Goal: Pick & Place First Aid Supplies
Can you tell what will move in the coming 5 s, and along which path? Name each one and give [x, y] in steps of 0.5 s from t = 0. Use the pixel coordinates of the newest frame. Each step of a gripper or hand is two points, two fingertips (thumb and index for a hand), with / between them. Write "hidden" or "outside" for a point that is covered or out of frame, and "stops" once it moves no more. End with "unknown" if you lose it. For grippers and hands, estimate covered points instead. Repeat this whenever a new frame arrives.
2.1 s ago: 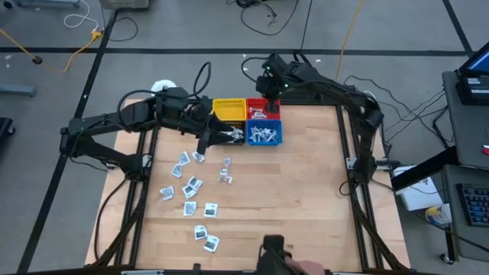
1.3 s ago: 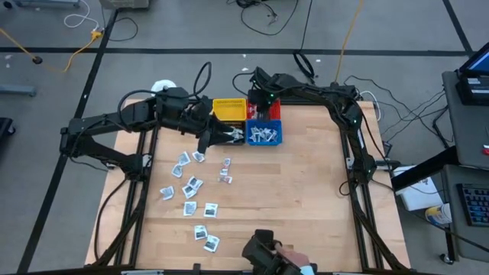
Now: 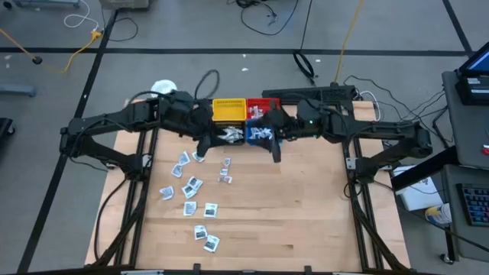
small white and red sachet: [226, 180] [226, 180] [226, 180] [227, 180] [228, 181] hidden hidden [233, 141] [236, 126] [243, 126] [245, 127]
robot's left gripper: [228, 134]/[230, 142] [217, 151]/[216, 162] [219, 166]/[218, 176] [225, 177]/[224, 187] [222, 175]/[223, 185] [221, 183]/[221, 184] [227, 169]/[227, 169] [234, 140]/[234, 140] [238, 125]/[238, 125] [247, 123]/[247, 123] [247, 125]/[247, 125]
robot's right gripper: [245, 137]/[245, 123] [253, 135]/[253, 121] [261, 131]/[261, 116] [267, 129]/[267, 114] [267, 130]/[267, 115] [267, 129]/[267, 114] [267, 126]/[267, 111] [267, 125]/[267, 110] [255, 129]/[255, 114] [243, 133]/[242, 119] [242, 131]/[242, 121]

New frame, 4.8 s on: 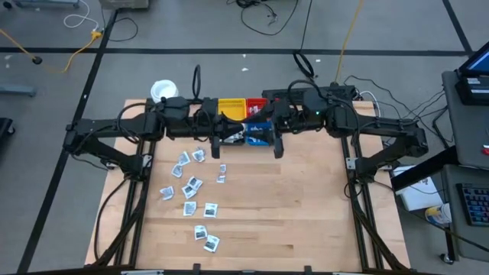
small white and red sachet: [244, 128] [245, 125] [250, 126] [254, 126] [264, 117] hidden [264, 113] [258, 112] stops
operator's hand: outside outside outside outside outside [295, 267]/[293, 256] [285, 262]/[280, 252] [282, 256]/[278, 245] outside outside outside
robot's left gripper: [247, 124]/[247, 124] [247, 125]/[247, 125] [246, 125]/[246, 127] [228, 121]/[228, 132] [226, 120]/[227, 129] [226, 121]/[226, 130] [225, 116]/[226, 124] [224, 119]/[225, 126] [223, 119]/[225, 126] [223, 117]/[225, 124] [217, 114]/[222, 119]
robot's right gripper: [242, 133]/[241, 123] [242, 128]/[242, 124] [243, 125]/[243, 125] [251, 128]/[251, 128] [260, 122]/[260, 122] [268, 98]/[268, 98] [262, 104]/[262, 104] [260, 104]/[260, 101] [253, 102]/[255, 93] [244, 102]/[246, 91] [255, 117]/[255, 104]

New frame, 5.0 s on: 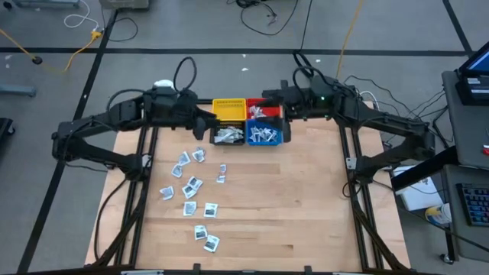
small white sachet: [200, 151] [200, 151] [200, 151] [200, 151] [200, 151] [186, 147] hidden [207, 99] [227, 98] [244, 101] [252, 110]
robot's left gripper: [217, 114]/[222, 119] [189, 126]/[197, 125] [180, 133]/[190, 131] [188, 143]/[196, 141] [194, 149]/[203, 147] [199, 145]/[200, 145] [198, 124]/[198, 124] [204, 97]/[204, 97] [226, 88]/[226, 88] [250, 96]/[250, 96] [251, 96]/[251, 97]
robot's right gripper: [255, 117]/[255, 104] [255, 118]/[255, 104] [255, 118]/[255, 105] [257, 123]/[256, 109] [257, 123]/[256, 109] [256, 122]/[256, 109] [256, 122]/[256, 108] [256, 121]/[256, 109] [250, 115]/[250, 103] [247, 114]/[248, 102] [247, 110]/[247, 109]

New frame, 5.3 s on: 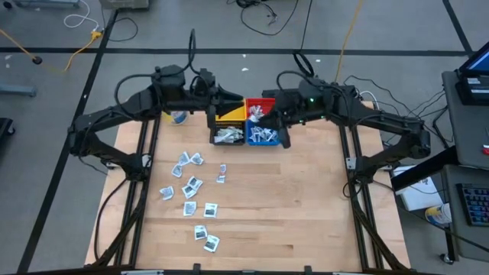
small white sachet: [254, 119] hidden hidden hidden hidden [264, 115] stops
operator's hand: outside outside [298, 273]/[296, 267] [296, 270]/[293, 262] [292, 265]/[289, 256] [289, 260]/[284, 249] outside outside outside outside outside
robot's left gripper: [243, 97]/[244, 102] [242, 100]/[242, 108] [242, 102]/[242, 109] [241, 98]/[241, 105] [241, 96]/[241, 104] [240, 101]/[241, 107] [240, 101]/[241, 107] [239, 100]/[241, 107] [215, 117]/[222, 118] [204, 141]/[213, 142] [212, 156]/[221, 157]
robot's right gripper: [252, 122]/[252, 122] [268, 133]/[268, 133] [267, 114]/[267, 114] [272, 93]/[272, 93] [267, 104]/[267, 104] [264, 109]/[264, 105] [253, 97]/[255, 90] [250, 104]/[251, 94] [251, 108]/[252, 98] [252, 107]/[253, 96] [264, 103]/[264, 91]

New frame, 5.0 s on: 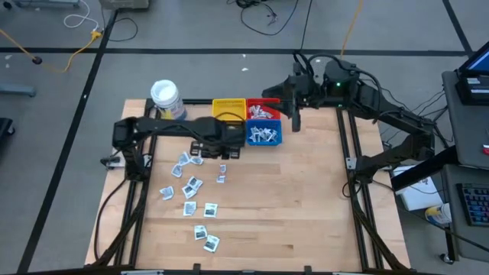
small white and red sachet: [223, 169] [223, 169] [223, 169] [224, 169] hidden hidden hidden [240, 111] [246, 111] [253, 119] [261, 128]
robot's left gripper: [212, 156]/[221, 157] [218, 167]/[226, 168] [216, 166]/[224, 167] [226, 167]/[226, 167] [231, 153]/[231, 153] [222, 123]/[222, 123] [232, 108]/[232, 108] [242, 103]/[242, 103] [248, 105]/[248, 105] [241, 105]/[242, 108] [233, 104]/[235, 109]
robot's right gripper: [264, 103]/[264, 91] [264, 105]/[265, 93] [264, 106]/[265, 95] [264, 106]/[265, 94] [264, 106]/[265, 94] [264, 106]/[265, 94] [260, 103]/[261, 94] [244, 116]/[245, 106] [240, 120]/[240, 113] [247, 128]/[247, 128] [266, 135]/[266, 135]

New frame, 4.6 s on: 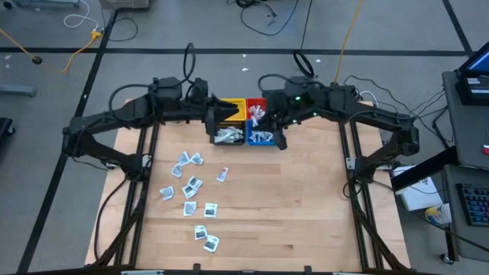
small white and red sachet: [254, 121] [262, 130] [264, 128] hidden hidden [260, 113] [258, 113] [258, 113] [258, 113] hidden hidden
operator's hand: outside outside outside [306, 266]/[300, 257] [294, 259]/[288, 250] [284, 254]/[277, 244] [283, 261]/[278, 251] outside outside outside outside
robot's left gripper: [238, 105]/[239, 109] [233, 105]/[235, 110] [233, 105]/[235, 110] [233, 105]/[235, 110] [233, 105]/[235, 110] [233, 106]/[234, 111] [232, 109]/[234, 114] [232, 108]/[234, 113] [229, 115]/[232, 118] [199, 140]/[206, 139] [206, 163]/[213, 163]
robot's right gripper: [250, 129]/[250, 129] [270, 137]/[270, 137] [270, 128]/[270, 128] [274, 96]/[274, 96] [268, 101]/[268, 101] [262, 109]/[261, 107] [255, 102]/[257, 94] [249, 101]/[251, 92] [241, 110]/[244, 100] [240, 111]/[243, 101] [244, 105]/[246, 93]

